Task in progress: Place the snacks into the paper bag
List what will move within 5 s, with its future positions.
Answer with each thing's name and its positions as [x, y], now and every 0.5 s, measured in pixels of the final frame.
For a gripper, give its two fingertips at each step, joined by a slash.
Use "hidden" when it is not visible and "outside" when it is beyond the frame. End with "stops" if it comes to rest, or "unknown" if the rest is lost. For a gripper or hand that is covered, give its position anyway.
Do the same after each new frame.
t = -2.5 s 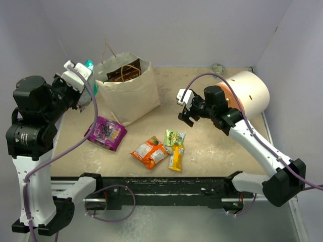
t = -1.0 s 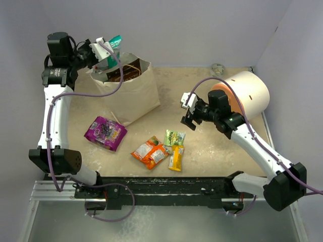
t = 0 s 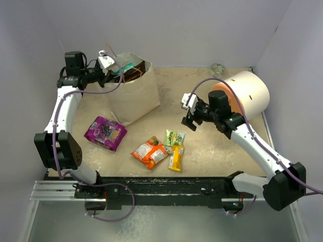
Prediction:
teal and white snack pouch: [122, 72] [120, 71] [118, 75] [115, 81] [114, 84] hidden hidden hidden hidden hidden hidden
robot's left gripper: [117, 75]/[117, 75] [118, 71]/[118, 71] [119, 76]/[120, 77] [119, 75]/[121, 78] [104, 62]/[112, 70] [84, 66]/[102, 80] [90, 98]/[107, 110] [98, 110]/[112, 124] [107, 115]/[118, 130] [115, 123]/[122, 139] [115, 125]/[122, 141]
robot's right gripper: [181, 122]/[187, 107] [181, 122]/[187, 107] [181, 122]/[187, 107] [181, 123]/[187, 107] [181, 122]/[187, 107] [180, 122]/[186, 106] [176, 126]/[181, 111] [163, 145]/[162, 129] [161, 156]/[158, 140] [159, 162]/[155, 147] [155, 154]/[154, 152]

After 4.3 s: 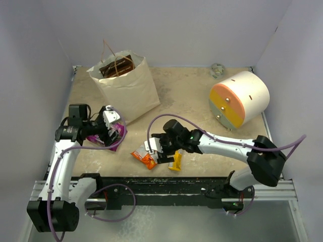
orange candy bag: [150, 152] [150, 152] [147, 147] [144, 143] [142, 147] [141, 148] [136, 152] [131, 153] [124, 142] [111, 124] [98, 106]
robot's left gripper: [114, 121]/[122, 137] [115, 125]/[122, 140] [115, 128]/[122, 144] [121, 132]/[124, 151] [125, 136]/[125, 152] [126, 140]/[126, 150] [126, 146]/[126, 146] [122, 141]/[122, 141] [112, 134]/[112, 134] [99, 127]/[99, 127] [86, 102]/[86, 102]
robot's right gripper: [159, 160]/[155, 144] [158, 158]/[155, 150] [154, 153]/[154, 153] [150, 141]/[150, 141] [147, 144]/[147, 144] [146, 144]/[146, 144] [146, 144]/[145, 143] [156, 142]/[153, 132] [166, 137]/[166, 125] [168, 136]/[168, 124] [169, 135]/[170, 122]

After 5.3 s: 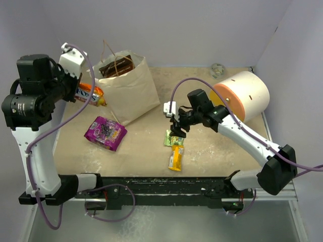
orange candy bag: [90, 94] [80, 71] [88, 53] [107, 53] [119, 65] [131, 77] [142, 88] [139, 88] hidden hidden hidden
robot's left gripper: [77, 85]/[77, 85] [65, 61]/[65, 61] [74, 42]/[74, 42] [95, 43]/[95, 43] [116, 72]/[116, 72] [134, 88]/[134, 88] [139, 94]/[139, 94] [137, 90]/[138, 91] [136, 89]/[138, 90] [126, 80]/[133, 85] [109, 72]/[122, 81]
robot's right gripper: [169, 135]/[170, 122] [169, 134]/[170, 121] [170, 133]/[170, 121] [171, 132]/[172, 120] [172, 130]/[173, 118] [173, 130]/[174, 118] [175, 128]/[177, 116] stops

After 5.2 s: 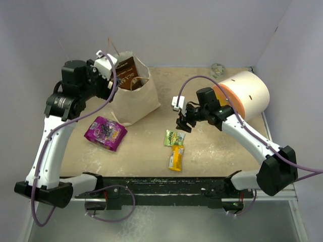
small green snack packet: [175, 139] [175, 139] [175, 139] [175, 139] [175, 139] [175, 138] [176, 138] [178, 137] [178, 134] [174, 129] [157, 112]
robot's left gripper: [101, 77]/[117, 88] [95, 107]/[112, 121] [100, 126]/[111, 141] [106, 131]/[114, 147] [108, 129]/[116, 145] [108, 129]/[116, 145] [108, 129]/[116, 145] [108, 129]/[117, 145] [109, 124]/[119, 140] [105, 109]/[119, 125] [116, 101]/[129, 117]
robot's right gripper: [176, 127]/[178, 115] [176, 128]/[178, 115] [176, 127]/[178, 114] [176, 127]/[178, 115] [172, 140]/[174, 128] [174, 144]/[176, 131] [176, 143]/[179, 130] [178, 144]/[182, 130] [179, 140]/[181, 133] [176, 136]/[177, 130] [158, 118]/[159, 110]

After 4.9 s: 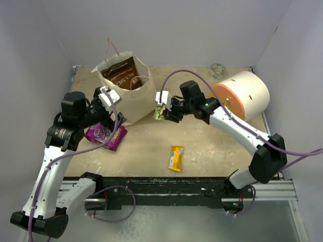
small green snack packet: [162, 112] [144, 111] [138, 108] [134, 106] [121, 106] [103, 87] [104, 66] [115, 58] hidden hidden hidden
robot's left gripper: [113, 102]/[126, 118] [128, 104]/[137, 111] [135, 110]/[137, 111] [133, 113]/[133, 113] [117, 112]/[117, 112] [95, 95]/[95, 95] [99, 72]/[99, 72] [111, 61]/[111, 61] [125, 72]/[125, 72] [125, 81]/[125, 82] [123, 77]/[127, 81]
robot's right gripper: [164, 119]/[165, 111] [144, 115]/[145, 106] [141, 114]/[142, 105] [141, 120]/[144, 101] [158, 129]/[159, 110] [179, 127]/[184, 109] [181, 127]/[187, 109] [181, 127]/[187, 110] [182, 128]/[188, 111] stops

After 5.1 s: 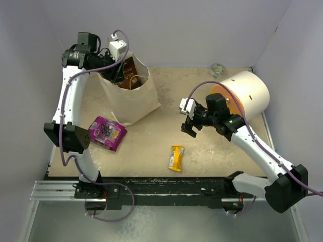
yellow snack bar: [176, 158] [176, 158] [176, 158] [176, 158] [176, 159] [174, 157] [173, 155] [171, 152] [163, 141] [154, 124] [151, 110]
robot's left gripper: [121, 75]/[126, 80] [99, 67]/[115, 81] [86, 84]/[106, 96] [80, 97]/[101, 105] [80, 98]/[100, 106] [81, 98]/[101, 106] [82, 98]/[102, 106] [82, 99]/[102, 107] [87, 102]/[106, 109] [99, 106]/[115, 113] [118, 111]/[127, 116]
robot's right gripper: [181, 129]/[186, 113] [180, 130]/[186, 113] [181, 133]/[185, 115] [182, 156]/[177, 139] [179, 161]/[170, 145] [170, 163]/[163, 147] [177, 161]/[173, 146] [174, 156]/[172, 150] [164, 144]/[164, 141] [155, 126]/[155, 123] [151, 113]/[151, 110]

